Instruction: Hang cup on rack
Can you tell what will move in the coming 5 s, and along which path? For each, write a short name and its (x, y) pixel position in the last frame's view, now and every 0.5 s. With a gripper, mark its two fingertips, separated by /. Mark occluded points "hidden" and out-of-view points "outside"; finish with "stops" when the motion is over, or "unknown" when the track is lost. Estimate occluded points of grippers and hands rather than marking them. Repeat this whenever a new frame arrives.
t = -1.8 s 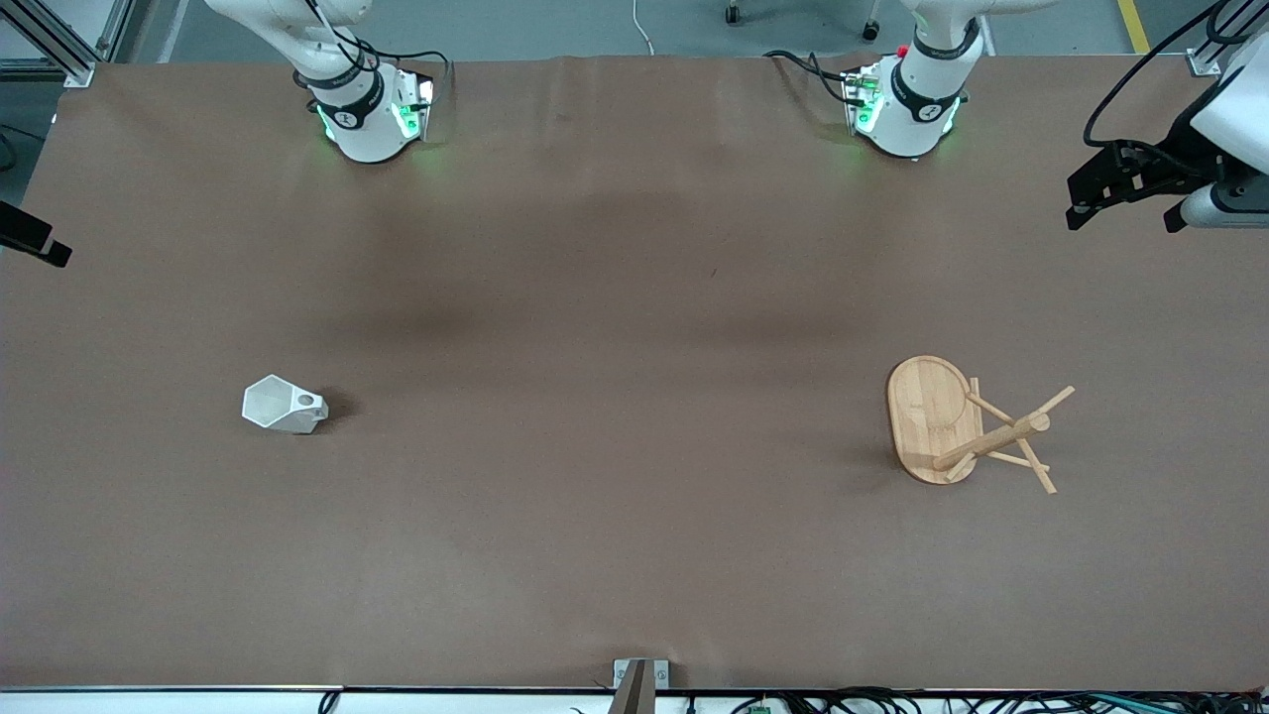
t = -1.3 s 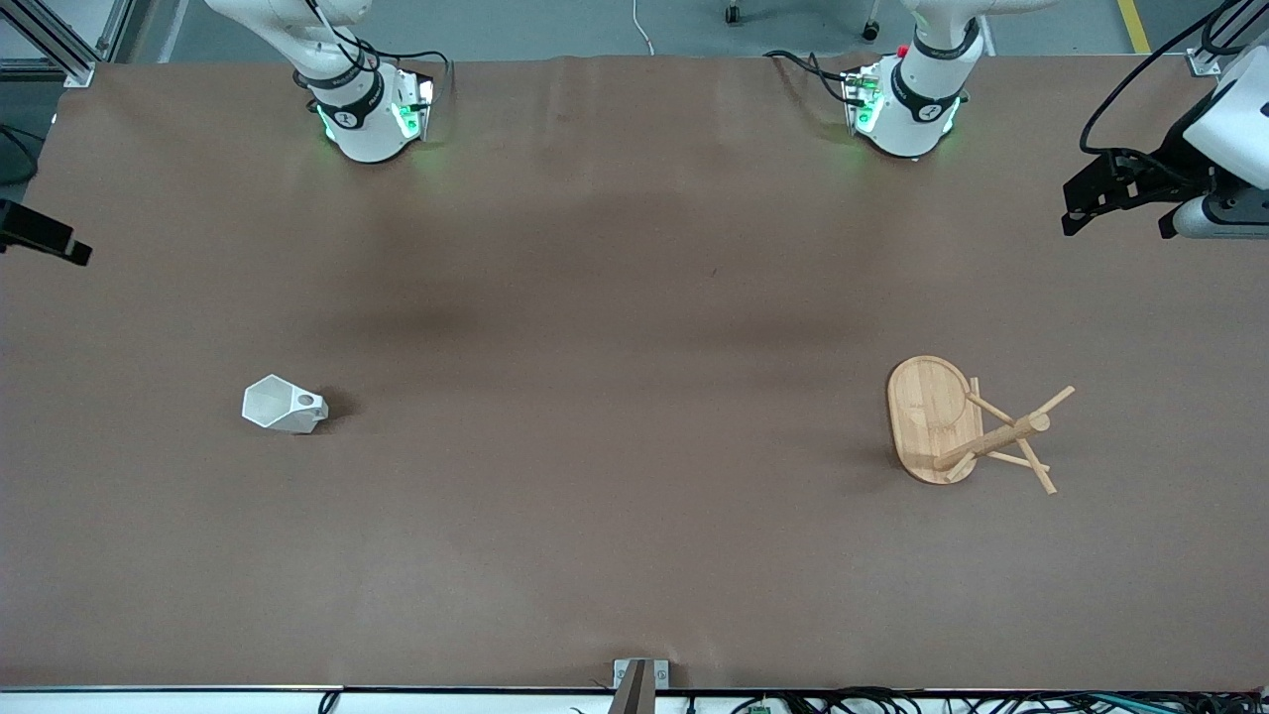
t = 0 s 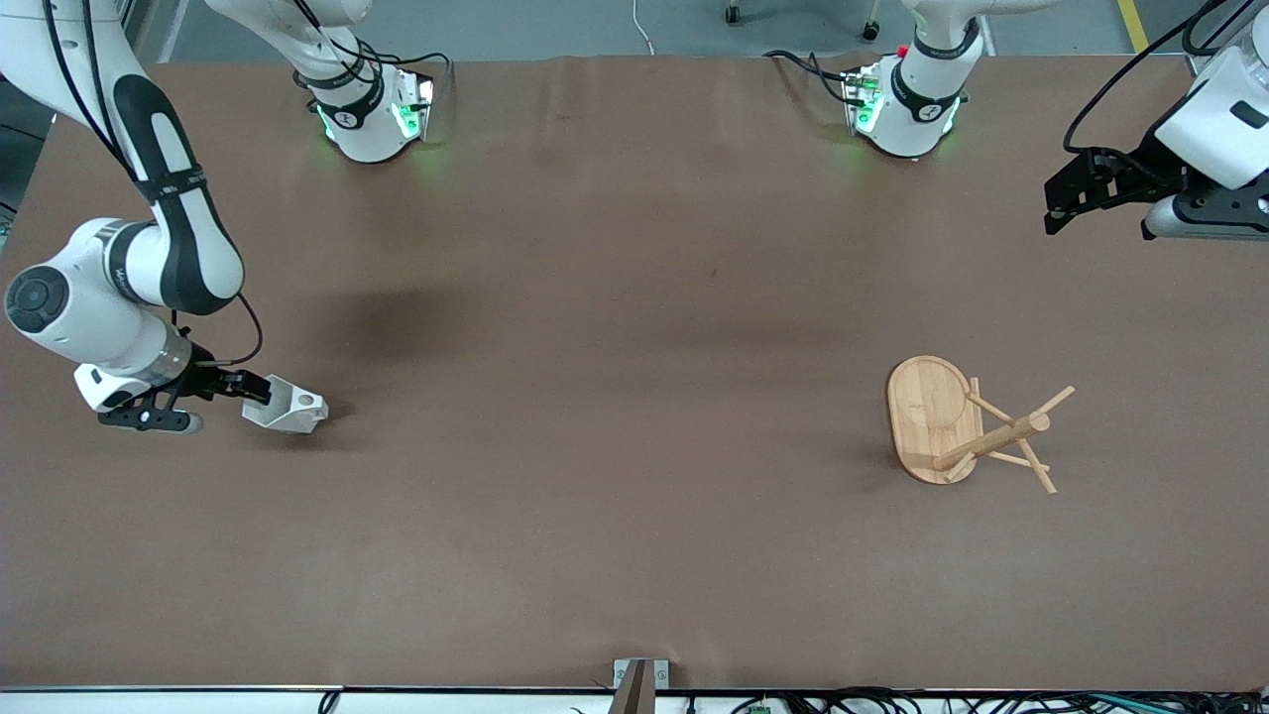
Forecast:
white faceted cup: (283, 405) (282, 405) (280, 406) (270, 399) (308, 372) (426, 344) (501, 304) (568, 263) (581, 252) (591, 244) (595, 240)
robot's left gripper: (1051, 228)/(1141, 232) (1039, 225)/(1128, 231) (1028, 223)/(1118, 230) (1026, 223)/(1116, 230) (1014, 220)/(1102, 231) (879, 177)/(950, 226) (699, 148)/(742, 212) (607, 161)/(631, 229) (595, 175)/(612, 241) (603, 196)/(615, 260) (615, 195)/(624, 260)
robot's right gripper: (208, 393)/(261, 398) (225, 401)/(271, 405) (250, 405)/(258, 405) (247, 397)/(249, 397) (281, 370)/(283, 370) (415, 348)/(416, 347) (512, 310)/(513, 309) (565, 278)/(565, 276) (579, 266)/(580, 264) (590, 257)/(590, 255) (593, 255)/(593, 253)

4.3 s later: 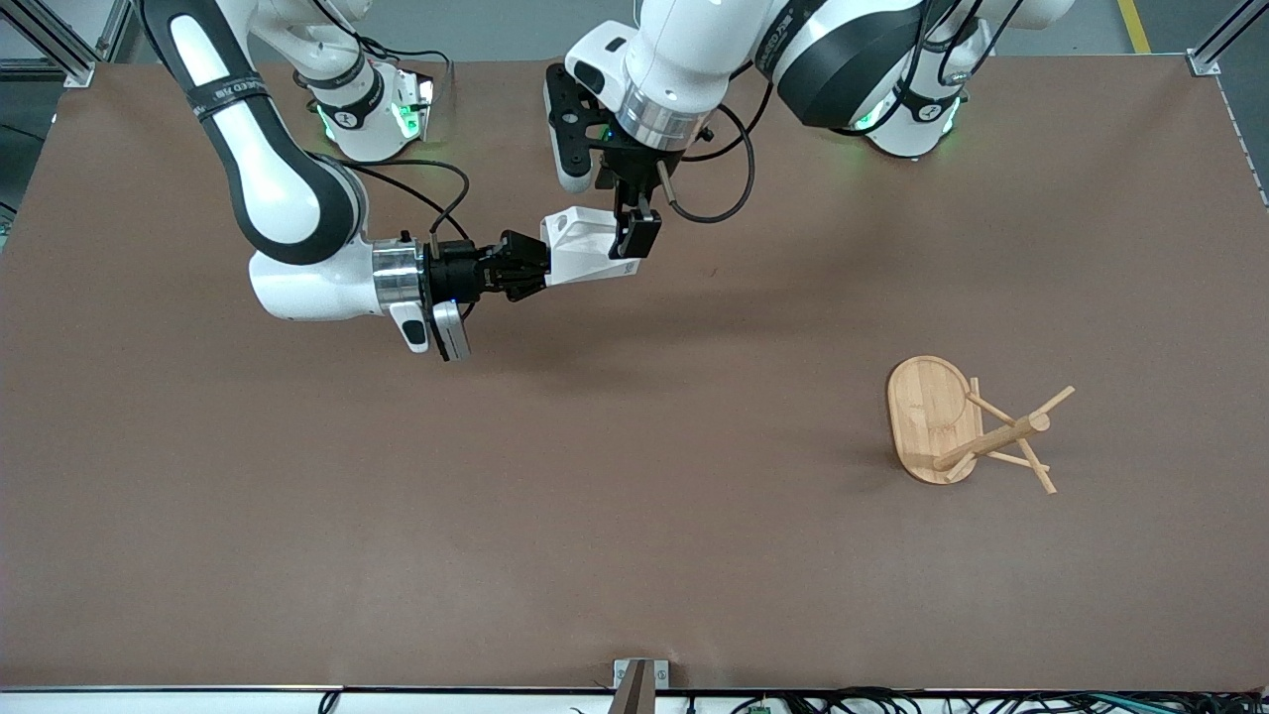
white faceted cup: (589, 246) (594, 241) (597, 238) (598, 238) (599, 238) (606, 244) (619, 249) (627, 269) (677, 306) (727, 344) (798, 380)
robot's left gripper: (602, 190)/(615, 255) (609, 196)/(618, 261) (621, 197)/(628, 260) (625, 208)/(631, 265) (628, 217)/(633, 265) (635, 218)/(644, 266) (650, 220)/(663, 268) (649, 225)/(679, 269) (660, 243)/(703, 277) (715, 286)/(762, 315) (794, 332)/(839, 357)
robot's right gripper: (583, 263)/(583, 261) (592, 255)/(592, 254) (595, 253)/(595, 251) (595, 253)/(595, 251) (596, 253)/(596, 251) (593, 261)/(595, 241) (539, 308)/(549, 273) (392, 354)/(423, 332) (236, 359)/(289, 351) (107, 322)/(173, 323) (33, 242)/(108, 253)

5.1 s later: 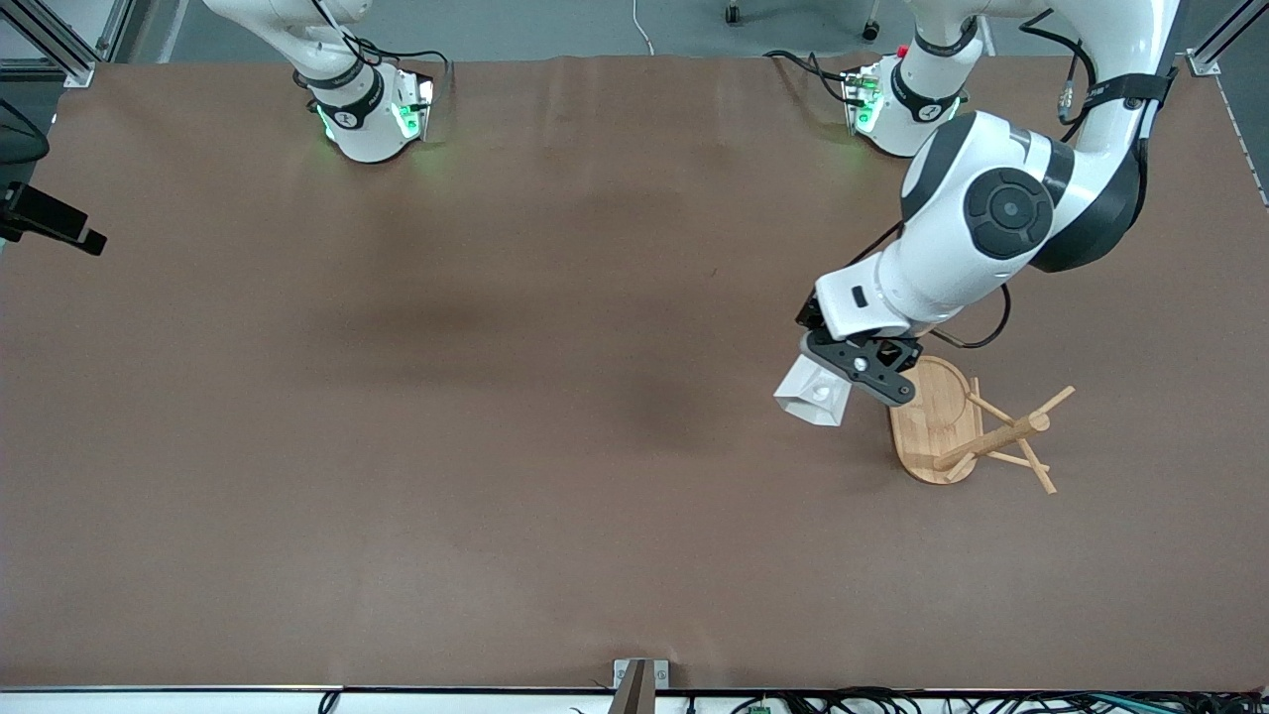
white faceted cup: (815, 389) (882, 377) (921, 377) (936, 381) (941, 384) (949, 391) (960, 400) (970, 409) (968, 416) (972, 435) (972, 428)
robot's left gripper: (809, 338)/(853, 363) (876, 333)/(919, 356) (913, 336)/(954, 361) (929, 341)/(969, 364) (930, 344)/(971, 368) (940, 350)/(980, 373) (950, 361)/(990, 385) (959, 369)/(1000, 392) (955, 370)/(1003, 397) (964, 360)/(1021, 389) (988, 303)/(1055, 321)
robot's right gripper: (25, 234)/(100, 247) outside/(75, 256) stops

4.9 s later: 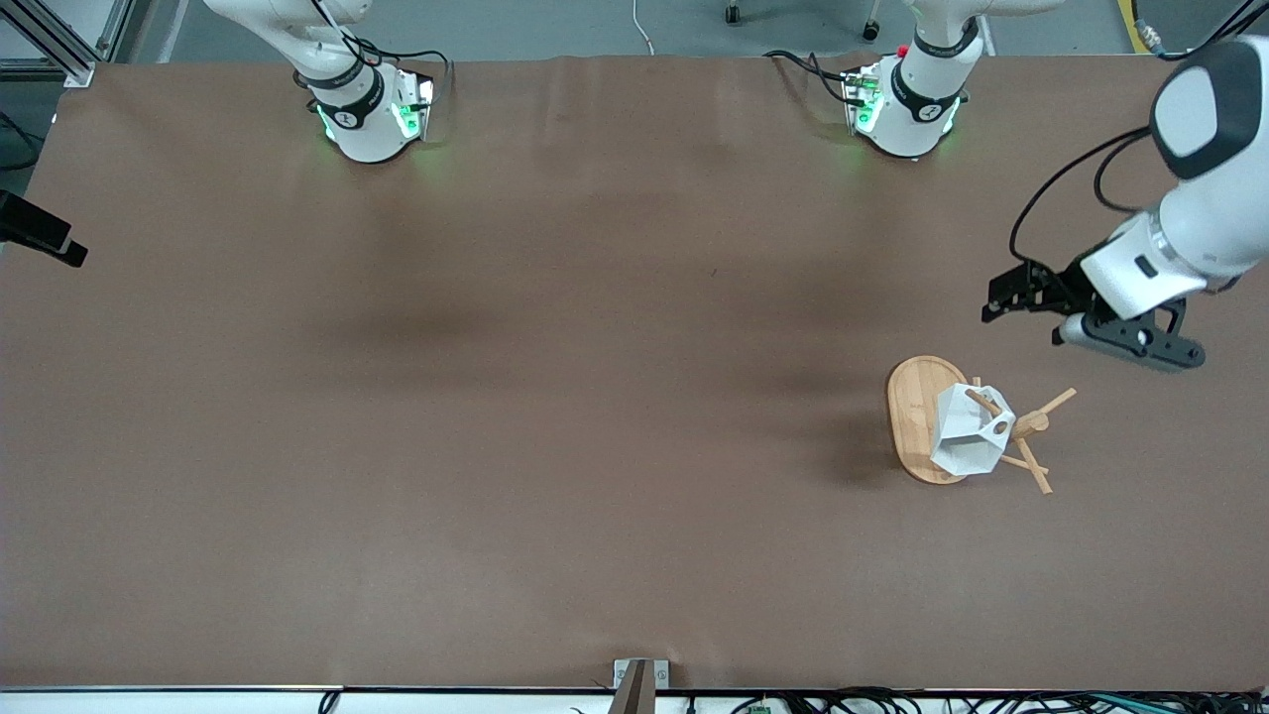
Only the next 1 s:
robot's left gripper: (987, 318)/(1052, 339) (1031, 249)/(1112, 260) (1094, 242)/(1189, 251)

